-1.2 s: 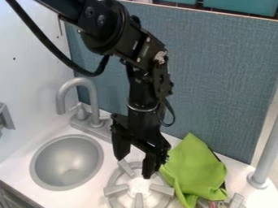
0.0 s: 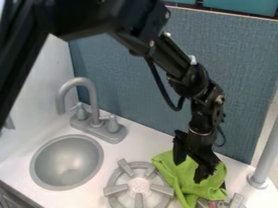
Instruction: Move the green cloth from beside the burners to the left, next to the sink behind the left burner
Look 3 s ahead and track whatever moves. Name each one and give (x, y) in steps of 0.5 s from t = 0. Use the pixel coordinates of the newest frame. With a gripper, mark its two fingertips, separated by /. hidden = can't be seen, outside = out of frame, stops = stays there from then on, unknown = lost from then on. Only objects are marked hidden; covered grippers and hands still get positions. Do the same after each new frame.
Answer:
green cloth: (193, 171) (192, 171) (186, 167) (172, 157) (156, 151) (140, 147) (129, 144)
black robot gripper: (177, 164)/(197, 182) (179, 171)/(199, 185) (175, 169)/(194, 181) (160, 154)/(179, 168) (141, 145)/(160, 156) (120, 138)/(142, 143) (107, 133)/(130, 135)

